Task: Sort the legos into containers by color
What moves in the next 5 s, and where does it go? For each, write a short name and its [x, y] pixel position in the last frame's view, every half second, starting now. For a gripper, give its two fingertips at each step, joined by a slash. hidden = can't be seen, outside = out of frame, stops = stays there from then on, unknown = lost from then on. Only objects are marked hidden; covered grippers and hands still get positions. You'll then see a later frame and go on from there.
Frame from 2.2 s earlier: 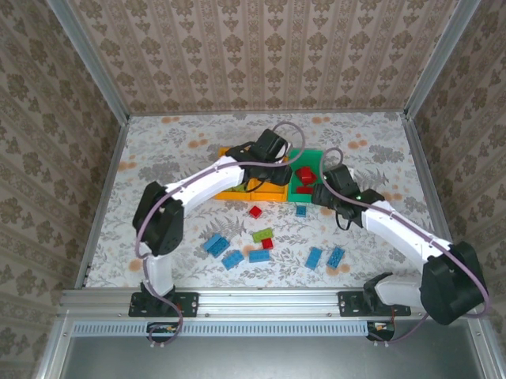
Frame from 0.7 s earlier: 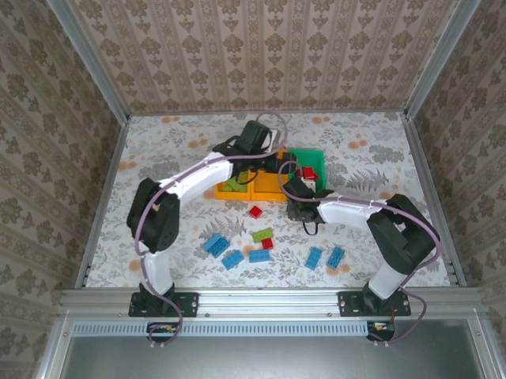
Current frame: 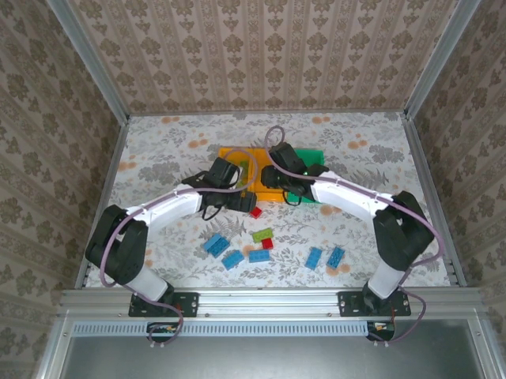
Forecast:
small red square brick: [255, 212] hidden hidden hidden hidden hidden hidden [297, 165] hidden [297, 165] hidden
blue rectangular brick: [336, 257] [336, 257] [336, 257] [336, 257] [336, 257] [336, 257] [336, 257] [336, 257] [337, 259] [322, 229] [279, 181]
robot's left gripper: [225, 197]/[250, 202] [236, 208]/[259, 217] [245, 207]/[264, 215] [255, 207]/[263, 211] [263, 208]/[270, 211] [297, 167]/[304, 169] [300, 157]/[308, 159] [307, 150]/[320, 154] [292, 156]/[312, 163] [267, 172]/[290, 182] [239, 192]/[263, 203]
robot's right gripper: [266, 176]/[274, 176] [262, 172]/[278, 173] [287, 167]/[307, 171] [318, 172]/[338, 178] [332, 179]/[352, 187] [333, 196]/[352, 203] [330, 218]/[348, 227] [329, 245]/[346, 257] [331, 254]/[344, 263] [324, 233]/[332, 238] [269, 171]/[276, 173]

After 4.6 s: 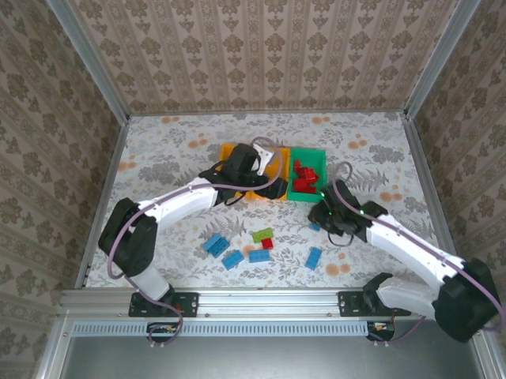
blue rectangular brick: [318, 222] [269, 171] [265, 177] [263, 180] stops
blue rectangular brick: [212, 242] [212, 242] [212, 242] [211, 243] [209, 245] [208, 247] [211, 236] [217, 218] hidden [270, 163] [274, 172]
robot's left gripper: [261, 174]/[284, 185] [234, 197]/[258, 208] [207, 222]/[234, 226] [194, 237]/[220, 237] [193, 241]/[215, 239] [191, 242]/[211, 238] [197, 245]/[210, 242] [201, 240]/[208, 239] [235, 174]/[241, 174] [269, 158]/[274, 158] [267, 160]/[283, 161]
robot's right gripper: [313, 216]/[320, 221] [264, 167]/[272, 170] [260, 164]/[273, 168] [256, 166]/[273, 170] [256, 166]/[274, 170] [257, 167]/[274, 171] [258, 167]/[275, 171] [269, 168]/[288, 172] [301, 218]/[323, 224] [304, 245]/[325, 251] [312, 252]/[323, 255]

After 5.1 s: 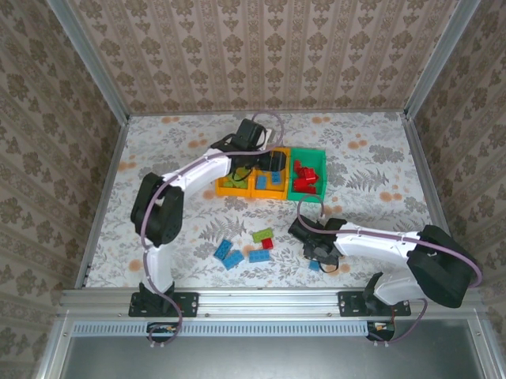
blue rectangular brick: [315, 261] [298, 229] [280, 198] [266, 173] stops
blue rectangular brick: [259, 256] [259, 256] [259, 256] [259, 256] [260, 255] [260, 254] [257, 232] [257, 187] [260, 159] hidden [277, 164]
small red square brick: [267, 244] [267, 244] [267, 244] [267, 244] hidden hidden [265, 234] [265, 234] [265, 234] hidden hidden
lime green rectangular brick: [263, 235] [263, 235] [263, 235] [263, 235] hidden hidden [261, 224] [261, 224] [261, 224] hidden hidden
robot's left gripper: [263, 161]/[282, 163] [234, 182]/[259, 190] [235, 219]/[257, 232] [245, 237]/[262, 258] [251, 244]/[263, 264] [255, 250]/[260, 258] [253, 232]/[259, 239] [250, 190]/[256, 195] [266, 155]/[272, 157] [273, 152]/[280, 153] [268, 151]/[284, 153]
robot's right gripper: [313, 252]/[322, 255] [291, 201]/[299, 203] [267, 161]/[275, 162] [262, 159]/[278, 161] [262, 152]/[281, 155] [266, 158]/[285, 161] [273, 165]/[292, 167] [281, 191]/[301, 192] [266, 228]/[286, 226] [258, 237]/[274, 234] [262, 234]/[270, 232]

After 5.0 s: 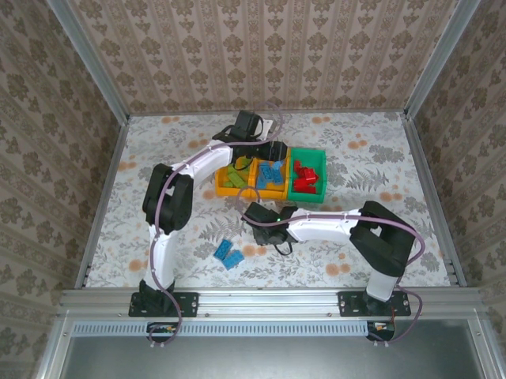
lime green rectangular brick: hidden [261, 224] [261, 224] hidden [261, 224] [254, 193] [249, 172] [247, 169] [244, 166] stops
robot's left gripper: [269, 151]/[284, 153] [249, 162]/[271, 167] [251, 200]/[269, 217] [251, 215]/[266, 236] [253, 217]/[263, 233] [256, 215]/[261, 221] [237, 161]/[244, 163] [231, 157]/[242, 157] [225, 154]/[248, 155] [220, 157]/[244, 157] [207, 168]/[232, 169]
robot's right gripper: [262, 234]/[270, 232] [297, 186]/[305, 188] [303, 159]/[312, 161] [298, 160]/[317, 164] [297, 152]/[319, 158] [303, 158]/[326, 165] [281, 188]/[304, 188] [243, 238]/[267, 224] [222, 268]/[245, 249] [227, 266]/[243, 253] [243, 240]/[257, 232]

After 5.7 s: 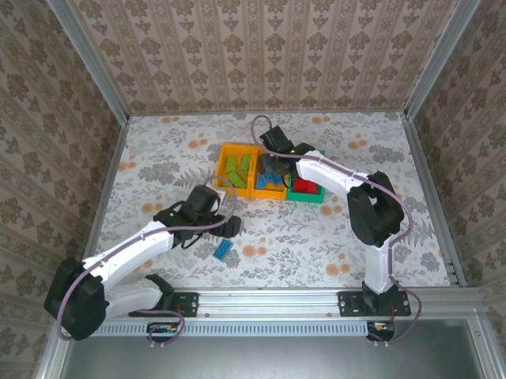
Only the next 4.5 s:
blue rectangular brick: [223, 249] [223, 249] [223, 249] hidden hidden hidden [270, 164] stops
robot's left gripper: [209, 215]/[235, 223] [208, 240]/[231, 248] [213, 245]/[228, 250] [234, 220]/[241, 222] [263, 150]/[270, 151] [260, 152]/[274, 154] [232, 155]/[257, 162] [177, 163]/[205, 170] [154, 181]/[182, 183] [152, 183]/[179, 182]
robot's right gripper: [265, 165]/[281, 163] [261, 168]/[283, 165] [269, 157]/[295, 156] [305, 174]/[333, 176] [323, 203]/[351, 206] [325, 202]/[354, 205] [340, 188]/[371, 188] [344, 182]/[372, 185] [338, 176]/[365, 176] [338, 176]/[365, 176]

